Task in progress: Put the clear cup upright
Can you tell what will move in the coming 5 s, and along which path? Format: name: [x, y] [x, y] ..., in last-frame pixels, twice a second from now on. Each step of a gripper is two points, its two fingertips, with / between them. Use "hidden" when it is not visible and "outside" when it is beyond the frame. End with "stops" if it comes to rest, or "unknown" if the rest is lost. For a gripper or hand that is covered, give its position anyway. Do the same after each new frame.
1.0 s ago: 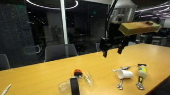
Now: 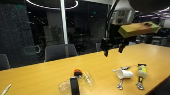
clear plastic cup: [88, 79] [88, 79] [88, 79] [88, 79] [88, 79] [88, 79] [88, 79] [91, 77] [94, 74] [100, 66] [104, 61]
gripper: [119, 52]/[106, 55] [114, 56]/[101, 58] [106, 69]/[94, 68] [100, 73]/[89, 73] [92, 73]/[82, 73] [90, 76]/[80, 76] [91, 79]/[82, 81] [98, 78]/[90, 82] [97, 77]/[92, 79] [103, 68]/[99, 69] [109, 63]/[104, 64]

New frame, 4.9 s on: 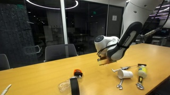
clear plastic cup: [104, 61] hidden hidden hidden [113, 68] stops
gripper: [108, 63]/[103, 64] [113, 61]/[109, 61] [121, 59]/[117, 60] [120, 66]/[116, 65] [117, 74]/[113, 73] [116, 74]/[112, 73] [117, 75]/[110, 74] [116, 72]/[109, 71] [114, 57]/[106, 57] [114, 50]/[104, 51] [123, 50]/[109, 52]

